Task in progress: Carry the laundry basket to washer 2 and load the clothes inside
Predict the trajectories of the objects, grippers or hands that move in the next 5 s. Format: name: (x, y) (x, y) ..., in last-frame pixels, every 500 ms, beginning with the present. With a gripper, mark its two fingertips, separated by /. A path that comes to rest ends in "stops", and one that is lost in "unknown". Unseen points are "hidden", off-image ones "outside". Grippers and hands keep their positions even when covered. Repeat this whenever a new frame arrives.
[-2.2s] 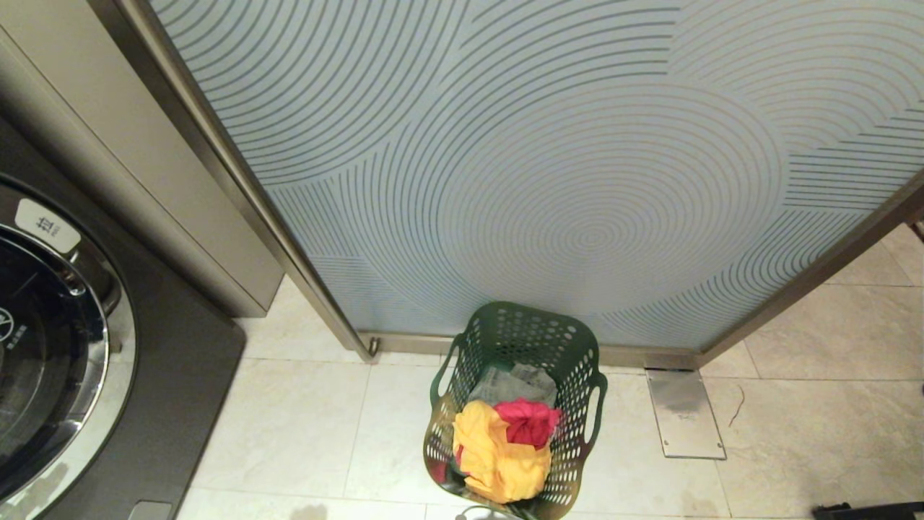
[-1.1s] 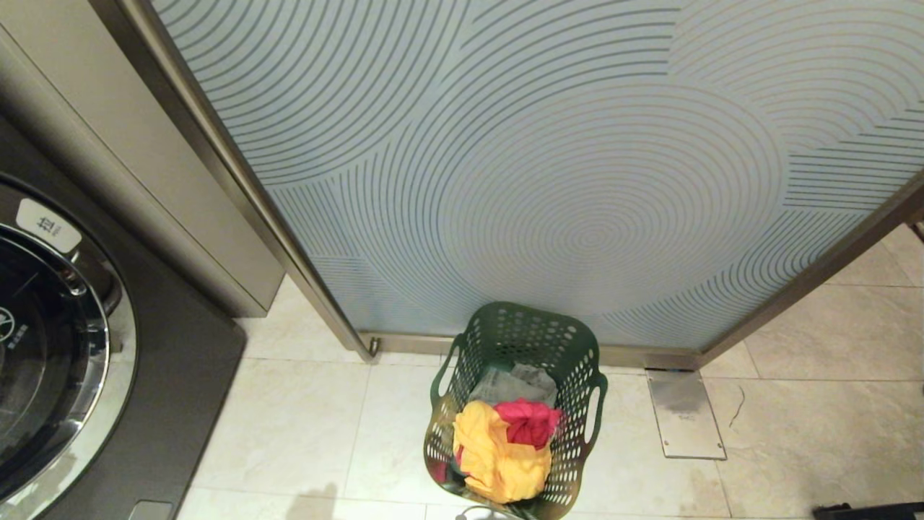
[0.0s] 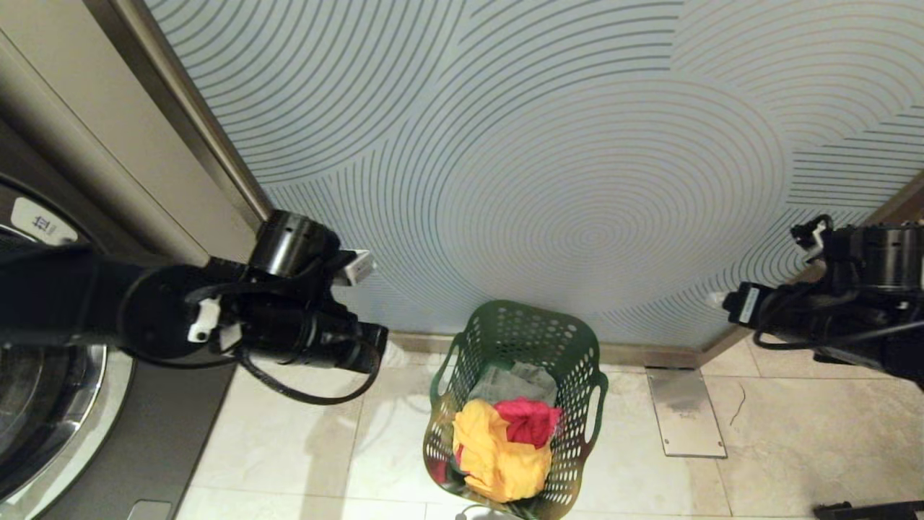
robot's left gripper: (364, 347)/(405, 355) (358, 332)/(411, 345) (378, 348)/(429, 363) (410, 360)/(458, 378) (435, 345)/(482, 363) (433, 339)/(477, 356) (424, 343)/(466, 360) (423, 352)/(465, 369) (428, 361)/(467, 380) (432, 379)/(471, 399) (435, 381)/(474, 402)
robot's right gripper: (709, 296)/(746, 307) (634, 319)/(681, 337) (605, 339)/(655, 359) (583, 358)/(632, 378) (572, 364)/(621, 383) (559, 362)/(607, 381) (553, 371)/(601, 389) (551, 376)/(597, 393) (543, 377)/(587, 393) stops

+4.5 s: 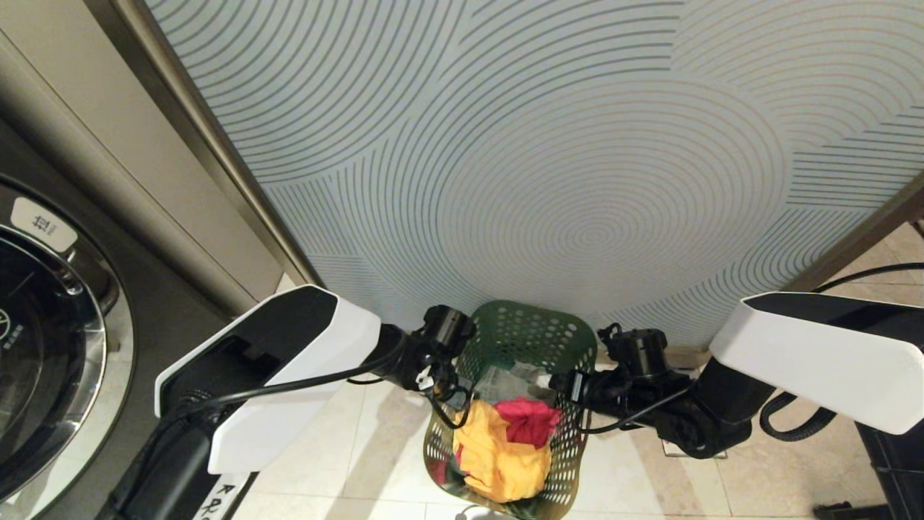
green laundry basket with clothes: (515, 410) (515, 410) (515, 410) (515, 410) (515, 410) (515, 410) (516, 411) (520, 413) (534, 414) (548, 412) (556, 409)
robot's left gripper: (432, 379)/(471, 400) (435, 381)/(474, 401) (438, 381)/(476, 402) (437, 383)/(475, 403) (439, 384)/(478, 406) (445, 386)/(476, 403) (463, 395)/(467, 397) (472, 399)/(476, 401) (483, 392)/(488, 394) stops
robot's right gripper: (539, 378)/(582, 394) (539, 379)/(582, 395) (542, 381)/(587, 395) (540, 386)/(586, 399) (541, 388)/(586, 400) (547, 390)/(582, 399) (562, 395)/(569, 396) (562, 392)/(569, 394) (575, 388)/(582, 390) (599, 395)/(607, 397) (605, 384)/(612, 386)

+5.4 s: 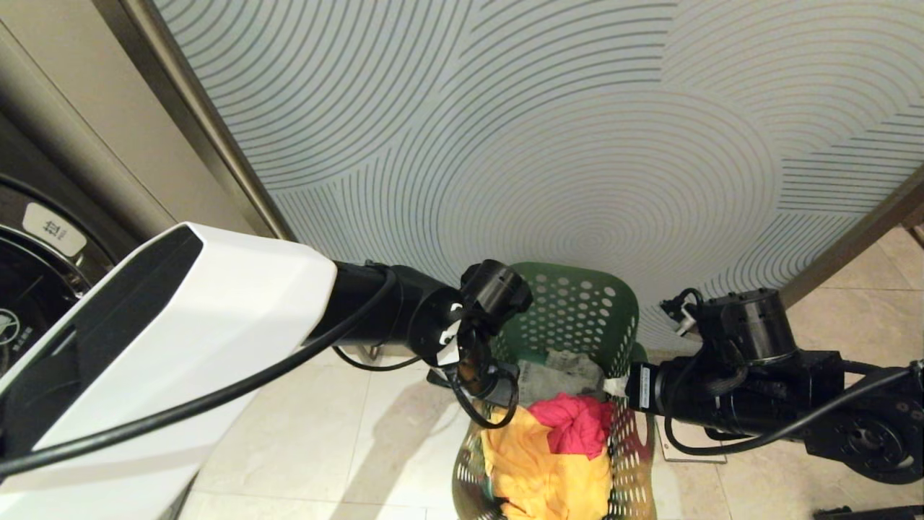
green laundry basket with clothes: (559, 407) (556, 404) (555, 408) (555, 428) (551, 441) stops

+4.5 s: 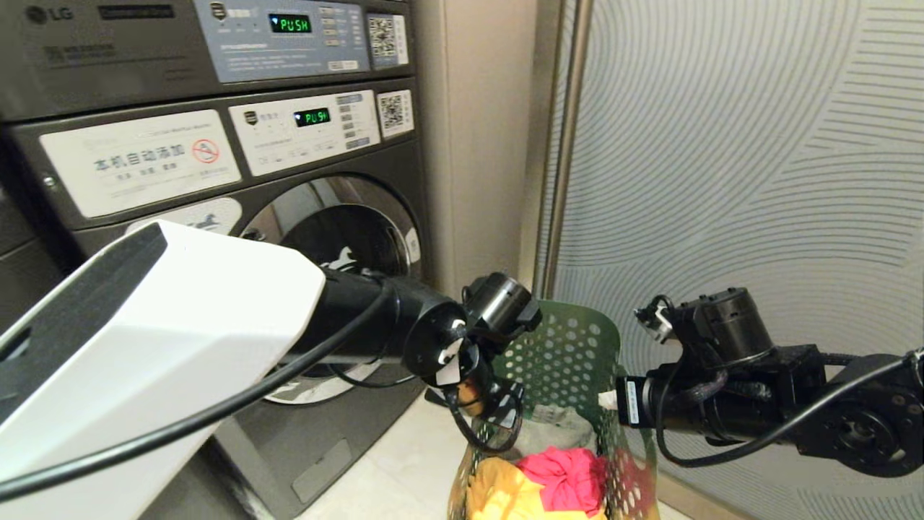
green laundry basket with clothes: (549, 448) (550, 448) (552, 448) (553, 450) (554, 451) (547, 453) (550, 452) (555, 458) (584, 453) (614, 449) (639, 444)
robot's left gripper: (488, 406)/(493, 408) (488, 405)/(494, 408) (489, 406)/(494, 408) (489, 408)/(494, 410) (489, 409)/(495, 411) (492, 407)/(498, 409) (494, 409)/(500, 411) (497, 409)/(502, 411) (526, 396)/(532, 398) (584, 404)/(590, 406) (606, 418)/(612, 420)
robot's right gripper: (602, 396)/(610, 396) (603, 396)/(611, 396) (603, 396)/(612, 396) (603, 395)/(612, 395) (601, 398)/(610, 398) (602, 400)/(608, 400) (603, 401)/(609, 401) (605, 401)/(611, 401) (628, 387)/(633, 387) (662, 388)/(667, 389) (674, 388)/(680, 389)

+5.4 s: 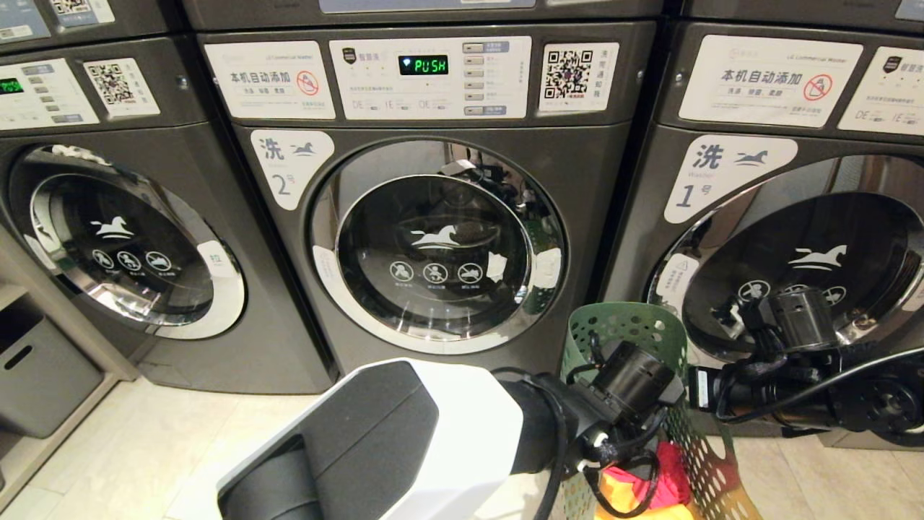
green laundry basket with clothes: (650, 442) (648, 433) (642, 428) (634, 424) (626, 423) (626, 433) (629, 438) (628, 438) (623, 439) (616, 438) (613, 437)
robot's left gripper: (623, 436)/(629, 439) (629, 440)/(635, 443) (631, 446)/(637, 449) (628, 452)/(633, 455) (625, 455)/(631, 458) (631, 453)/(637, 456) (631, 454)/(636, 458) (631, 447)/(659, 462) (584, 448)/(635, 479) (520, 427)/(566, 461) (513, 405)/(562, 437)
robot's right gripper: (683, 388)/(688, 389) (688, 391)/(694, 392) (688, 392)/(694, 393) (687, 400)/(692, 401) (681, 412)/(686, 413) (664, 410)/(702, 419) (659, 408)/(715, 420) (656, 405)/(718, 418) (655, 404)/(719, 418) (656, 409)/(722, 423) (666, 418)/(736, 431)

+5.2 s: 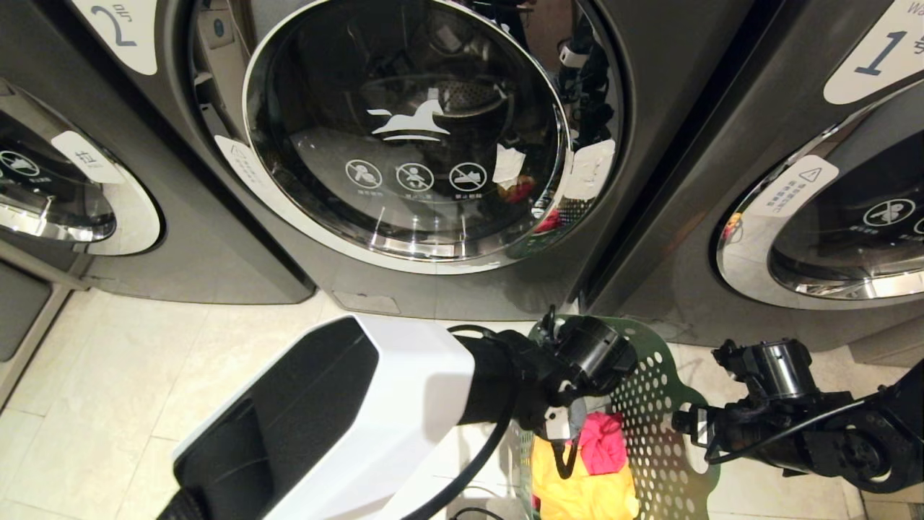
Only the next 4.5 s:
green laundry basket with clothes: (612, 436) (612, 436) (613, 437) (617, 438) (629, 427) (643, 415) (648, 415) stops
robot's left gripper: (512, 383)/(564, 413) (485, 323)/(546, 341) (469, 315)/(538, 323) (473, 325)/(545, 333) (478, 328)/(550, 337) (481, 331)/(554, 340) (482, 333)/(554, 342) (481, 335)/(553, 345) (462, 345)/(536, 358) (425, 341)/(468, 346)
robot's right gripper: (668, 419)/(738, 431) (667, 432)/(734, 443) (690, 431)/(703, 434) (703, 431)/(708, 432) (719, 408)/(724, 409) (730, 389)/(736, 390) (735, 402)/(741, 403) (723, 407)/(759, 411) (716, 397)/(773, 403) (723, 393)/(726, 393)

